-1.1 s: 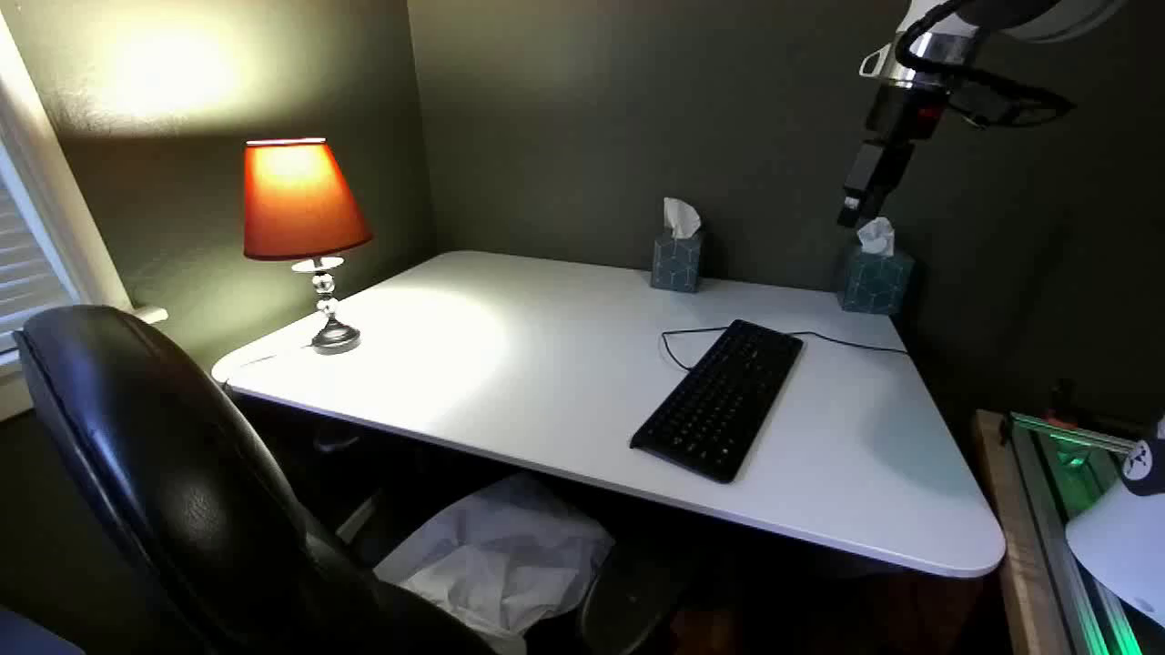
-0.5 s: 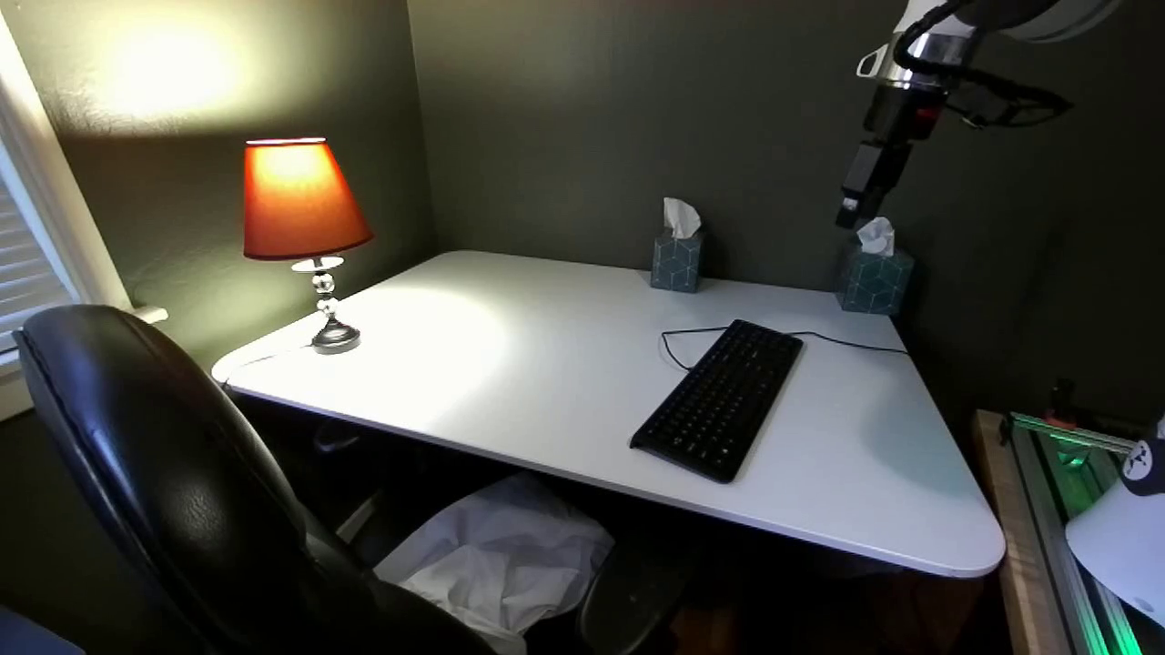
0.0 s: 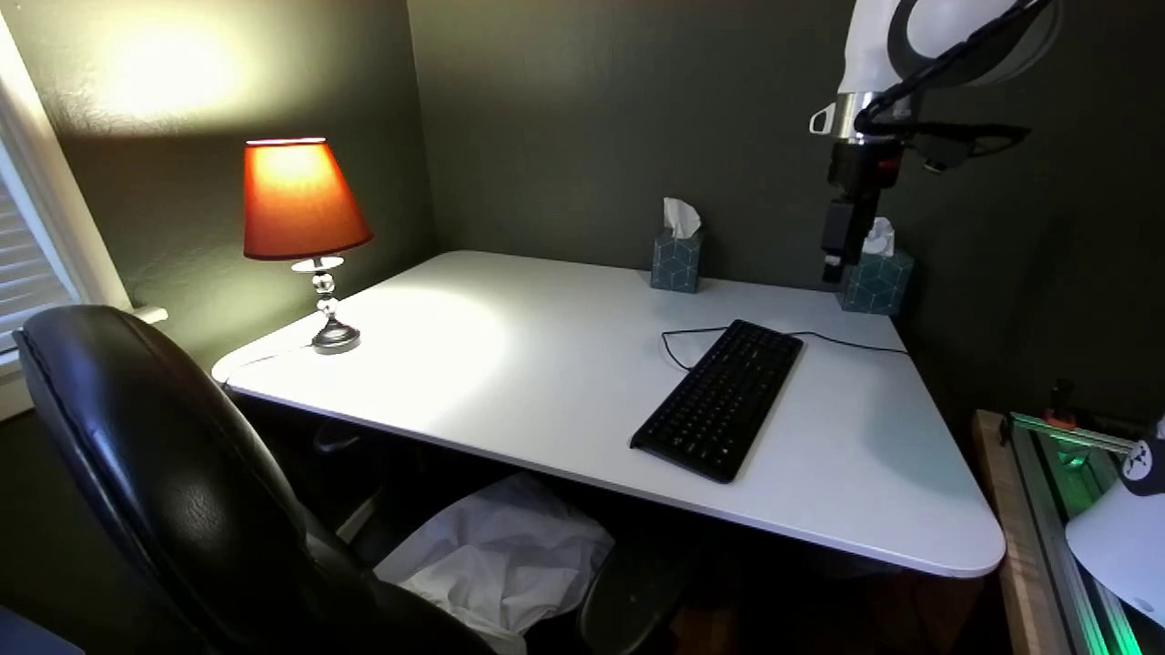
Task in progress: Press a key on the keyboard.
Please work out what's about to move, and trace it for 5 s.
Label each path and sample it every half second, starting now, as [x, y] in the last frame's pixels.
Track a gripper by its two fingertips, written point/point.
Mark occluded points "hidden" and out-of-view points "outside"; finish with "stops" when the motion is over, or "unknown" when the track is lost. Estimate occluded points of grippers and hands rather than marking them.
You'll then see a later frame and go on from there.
gripper: [848, 264]/[832, 281] [843, 310]/[831, 333] [817, 340]/[811, 355] [797, 365]/[796, 365] [792, 380]/[792, 380] [783, 388]/[783, 389] [769, 391]/[769, 391] [759, 394]/[758, 394] [752, 401]/[752, 401] [746, 406]/[746, 406] [739, 405]/[739, 406]

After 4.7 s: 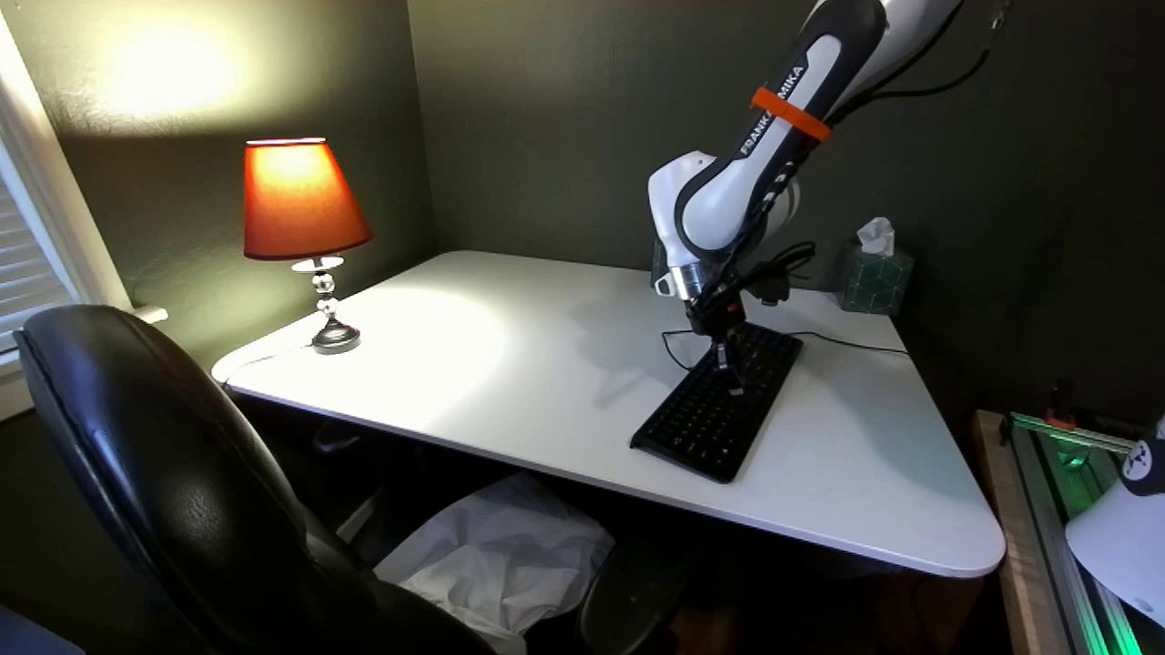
gripper: [743, 406]/[743, 406] [736, 406]/[736, 406] [735, 409]/[735, 409] [734, 410]/[734, 410] [733, 410]/[733, 410] [734, 410]/[734, 410] [734, 407]/[734, 407] [732, 394]/[731, 402] [733, 377]/[729, 399] [734, 363]/[728, 389] [739, 351]/[733, 378]

